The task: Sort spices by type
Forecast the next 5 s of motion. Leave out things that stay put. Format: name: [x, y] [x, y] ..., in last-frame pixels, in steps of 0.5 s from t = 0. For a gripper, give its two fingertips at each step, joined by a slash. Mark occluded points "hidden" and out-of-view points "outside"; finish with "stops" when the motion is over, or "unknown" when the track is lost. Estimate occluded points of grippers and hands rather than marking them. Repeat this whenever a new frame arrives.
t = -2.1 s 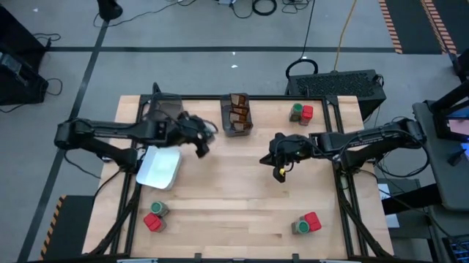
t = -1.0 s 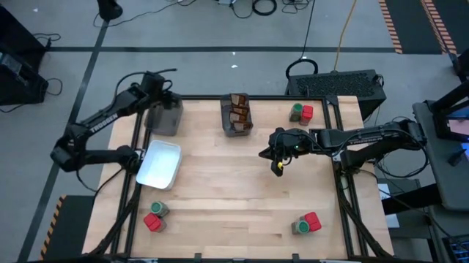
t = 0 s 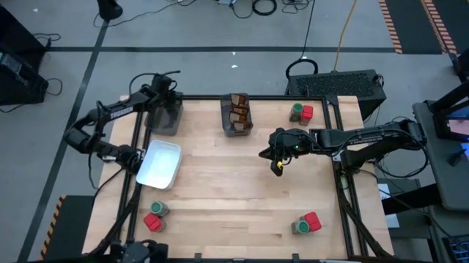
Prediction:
robot's left gripper: [162, 92]/[171, 93] [160, 92]/[169, 94] [159, 92]/[171, 95] [159, 89]/[171, 92] [158, 84]/[171, 88] [186, 110]/[193, 116] [194, 153]/[197, 161] [174, 182]/[176, 193] [163, 200]/[165, 212] [159, 195]/[164, 213] [156, 195]/[161, 213]

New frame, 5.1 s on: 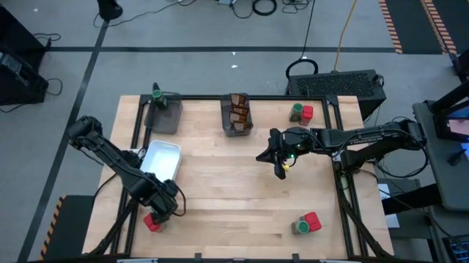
green-lidded spice jar: hidden hidden hidden hidden hidden hidden [185, 108] [175, 98] [163, 104] stops
robot's left gripper: [156, 196]/[161, 213] [154, 198]/[159, 215] [154, 199]/[159, 214] [154, 202]/[157, 212] [163, 200]/[166, 210] [194, 169]/[198, 178] [181, 107]/[186, 116] [167, 94]/[174, 101] [156, 103]/[163, 108] stops

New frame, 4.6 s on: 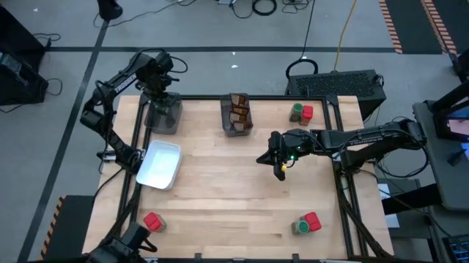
robot's left gripper: [156, 102]/[164, 106] [157, 100]/[165, 105] [155, 103]/[163, 108] [156, 102]/[165, 107] [157, 102]/[166, 108] [155, 98]/[164, 104] [152, 95]/[161, 101] [182, 111]/[187, 119] [200, 152]/[200, 163] [226, 165]/[225, 178] [249, 151]/[249, 163]
robot's right gripper: [257, 161]/[257, 161] [257, 161]/[257, 161] [257, 162]/[257, 162] [257, 164]/[257, 164] [257, 164]/[257, 164] [257, 164]/[257, 164] [257, 164]/[257, 164] [256, 164]/[256, 164] [256, 163]/[256, 163] [267, 167]/[267, 167] [299, 133]/[299, 133]

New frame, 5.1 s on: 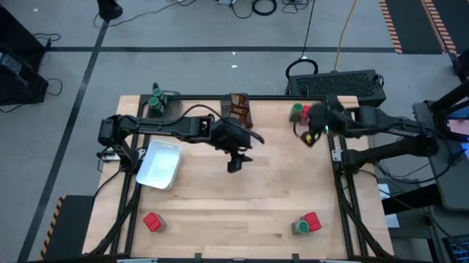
green-lidded spice jar: [295, 113] [295, 113] [295, 112] [292, 114] [290, 117] [289, 118] [289, 118] [289, 118] [276, 137] [262, 167] [255, 172]
robot's left gripper: [252, 149]/[252, 161] [257, 151]/[258, 162] [255, 157]/[255, 169] [255, 157]/[255, 169] [254, 157]/[254, 168] [253, 157]/[253, 169] [250, 157]/[251, 168] [250, 154]/[250, 166] [243, 151]/[244, 163] [227, 140]/[230, 152] [230, 145]/[233, 156]
robot's right gripper: [304, 122]/[304, 122] [300, 102]/[304, 100] [293, 109]/[304, 104] [290, 109]/[302, 104] [287, 113]/[297, 105] [290, 123]/[285, 110] [293, 126]/[286, 115] [290, 126]/[287, 120] [275, 142]/[271, 135] [264, 170]/[257, 164] [254, 182]/[247, 176]

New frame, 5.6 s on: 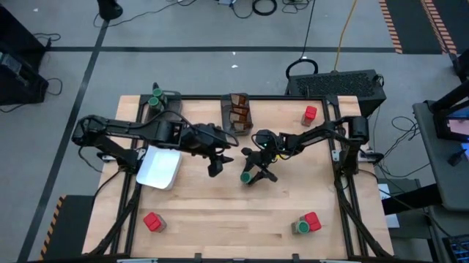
robot's left gripper: [231, 147]/[234, 159] [231, 148]/[234, 159] [231, 147]/[233, 159] [241, 148]/[240, 160] [252, 164]/[247, 175] [254, 171]/[248, 181] [254, 167]/[244, 183] [254, 169]/[243, 184] [255, 171]/[244, 185] [254, 173]/[245, 184] [251, 170]/[246, 178]
robot's right gripper: [247, 183]/[242, 177] [246, 183]/[240, 174] [246, 178]/[239, 167] [268, 177]/[262, 167] [280, 173]/[277, 163] stops

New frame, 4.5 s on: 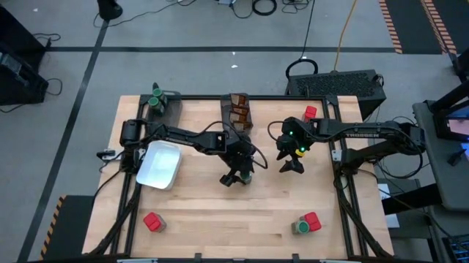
green-lidded spice jar: [245, 177] [244, 170] [235, 151] hidden hidden hidden hidden hidden hidden hidden hidden
robot's left gripper: [254, 173]/[245, 184] [251, 170]/[246, 178] [242, 145]/[242, 155] [197, 99]/[205, 104] [148, 101]/[158, 99] [145, 109]/[154, 106] [145, 110]/[154, 106] stops

